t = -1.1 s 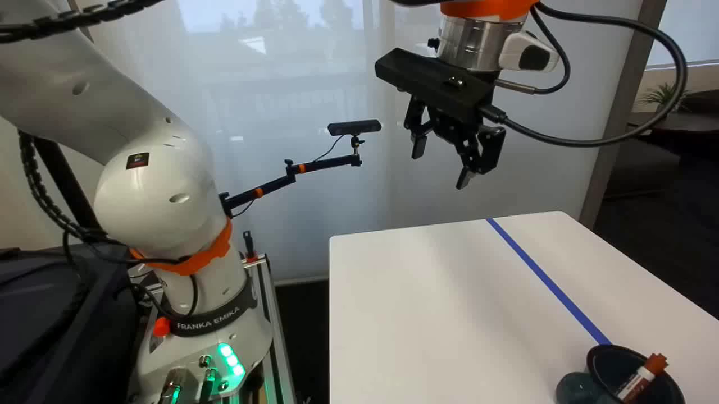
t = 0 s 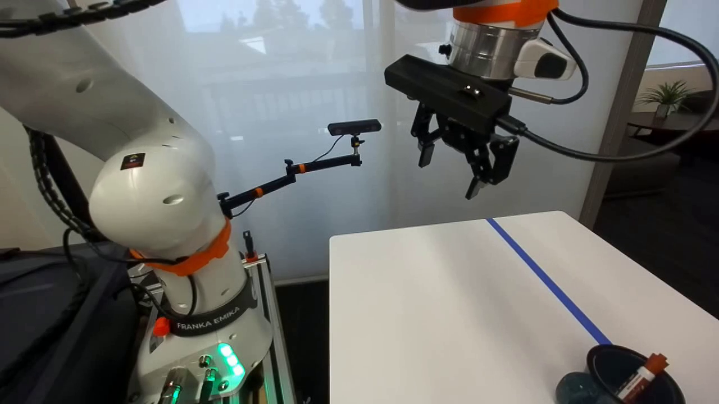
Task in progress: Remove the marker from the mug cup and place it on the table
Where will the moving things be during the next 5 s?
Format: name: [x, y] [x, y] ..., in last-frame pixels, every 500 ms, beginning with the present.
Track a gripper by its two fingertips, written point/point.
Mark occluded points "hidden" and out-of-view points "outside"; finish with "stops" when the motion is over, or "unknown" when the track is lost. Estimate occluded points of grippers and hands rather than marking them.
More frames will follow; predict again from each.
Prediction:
gripper: [469, 197]/[425, 168] [504, 238]/[455, 202] [540, 272]/[486, 231] [579, 317]/[518, 268] [624, 349]/[555, 297] [654, 362]/[581, 310] [664, 372]/[594, 318] [657, 377]/[604, 336] [656, 392]/[604, 347] [663, 395]/[615, 355] [648, 387]/[621, 363]

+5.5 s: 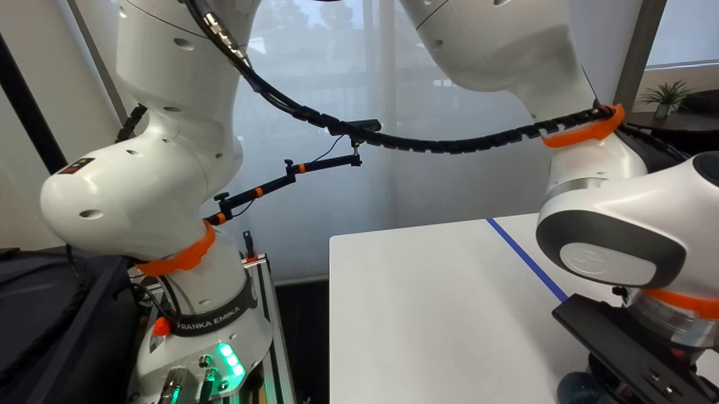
brown and white marker: hidden hidden [648, 375] [618, 297] [586, 228] [547, 230] [540, 251] [541, 261] [549, 267] [569, 279] [603, 301]
gripper: [639, 393]/[612, 369] [636, 387]/[622, 375] [666, 374]/[650, 361] [680, 301]/[663, 292] [594, 217]/[584, 213] [557, 227]/[550, 223] [552, 247]/[545, 242] [553, 259]/[546, 254] [556, 266]/[549, 261] [572, 266]/[546, 249] [591, 240]/[556, 220]

